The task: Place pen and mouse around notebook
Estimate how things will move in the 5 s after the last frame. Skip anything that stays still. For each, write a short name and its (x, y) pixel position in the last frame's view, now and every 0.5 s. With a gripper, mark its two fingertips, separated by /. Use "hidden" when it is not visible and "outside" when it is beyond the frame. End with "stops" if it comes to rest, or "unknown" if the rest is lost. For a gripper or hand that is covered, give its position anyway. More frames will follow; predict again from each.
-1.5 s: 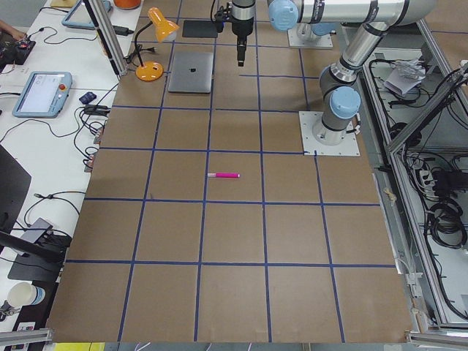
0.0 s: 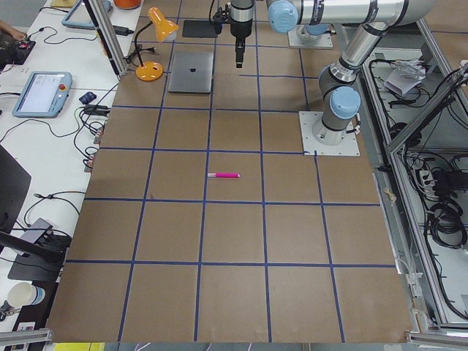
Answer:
pink pen: (224, 175) (224, 175) (224, 175) (224, 175) (224, 175) (224, 175) (224, 175) (223, 176) (220, 174) (212, 159) (208, 134)
white computer mouse: (235, 6) (235, 6) (235, 6) (235, 6) (235, 6) (235, 6) (235, 6) (234, 5) (232, 3) (212, 7) (201, 16)
right gripper: (239, 67)/(239, 61) (236, 95)/(236, 88) (233, 122)/(234, 115) (230, 142)/(231, 135) (228, 161)/(228, 152) (225, 179)/(226, 170) (224, 179)/(225, 173) (224, 178)/(224, 174) (221, 177)/(221, 173) (214, 161)/(213, 158) (211, 136)/(209, 133)
left gripper: outside outside outside outside outside (234, 9)/(235, 3) (234, 9)/(235, 3) (234, 8)/(234, 3) (231, 7)/(232, 2) (211, 11)/(212, 5) (200, 19)/(201, 13)

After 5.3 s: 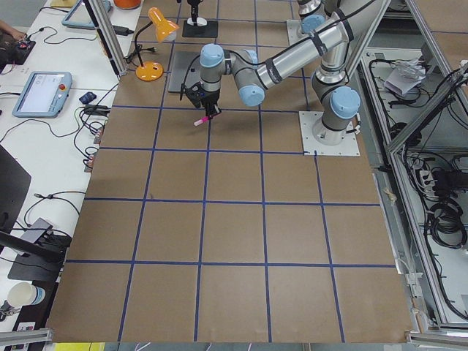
pink pen: (207, 118) (213, 97) (217, 87) (219, 79) (219, 73) (221, 74) stops
right gripper: (210, 118)/(208, 116) (215, 97)/(212, 95) (219, 87)/(216, 86) (221, 79)/(217, 77) (221, 72)/(217, 70) (226, 71)/(218, 68) (228, 72)/(219, 68) (225, 78)/(218, 73) (222, 83)/(219, 77) (230, 77)/(228, 71) (235, 73)/(235, 67)

